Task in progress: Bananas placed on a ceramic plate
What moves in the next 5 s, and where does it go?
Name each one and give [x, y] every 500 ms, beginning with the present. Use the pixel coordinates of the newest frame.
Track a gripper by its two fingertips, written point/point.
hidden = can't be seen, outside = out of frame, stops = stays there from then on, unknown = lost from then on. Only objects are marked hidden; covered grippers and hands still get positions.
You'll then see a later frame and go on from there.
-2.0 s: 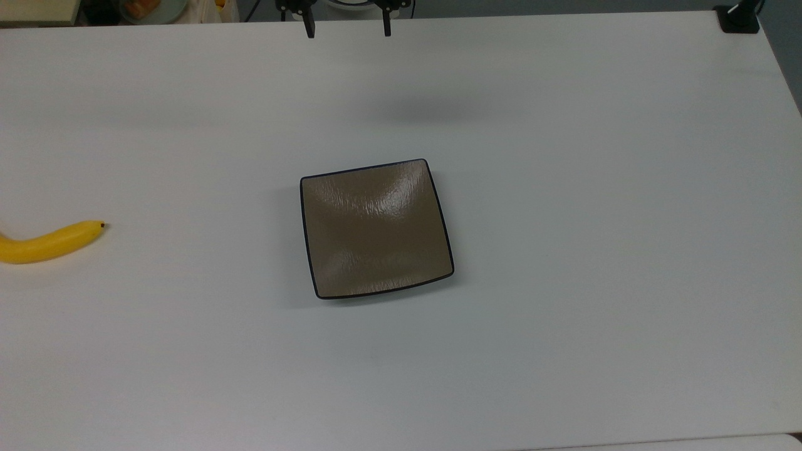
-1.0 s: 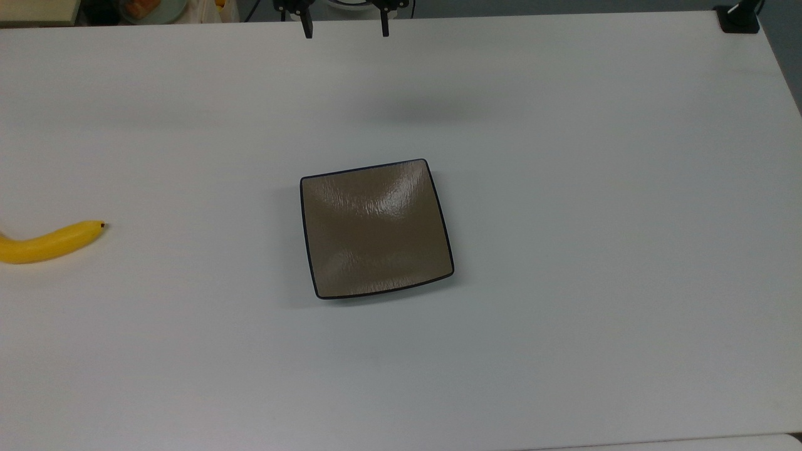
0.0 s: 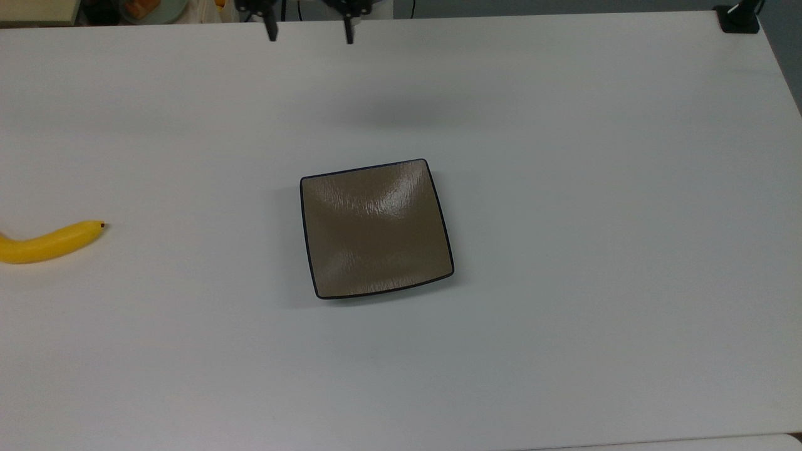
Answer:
gripper: [276, 39]/[345, 42] [194, 43]/[251, 67] [114, 95]/[137, 136] [77, 153]/[69, 199] [54, 189]/[42, 234] [36, 200]/[33, 244] [44, 219]/[49, 261] [42, 223]/[49, 259] [43, 231]/[49, 255] stops

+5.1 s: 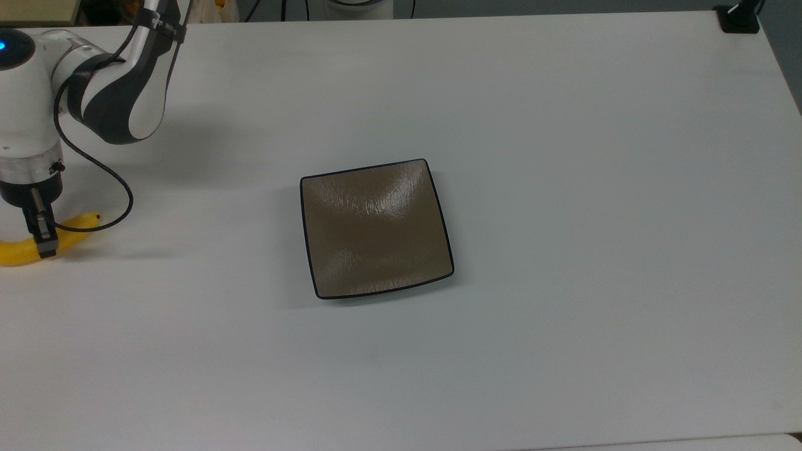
yellow banana: [39, 246] [29, 219] [93, 156] [228, 138] [319, 162] [347, 202] [353, 227] [370, 235] [374, 232] stops
gripper: [43, 236]/[48, 251] [31, 212]/[38, 227] [102, 148]/[116, 161] [251, 118]/[271, 126] [340, 134]/[360, 140] [353, 176]/[373, 181] [362, 202]/[381, 207] [376, 209]/[395, 214] [364, 207]/[405, 217] [353, 172]/[412, 189] [347, 47]/[413, 67]

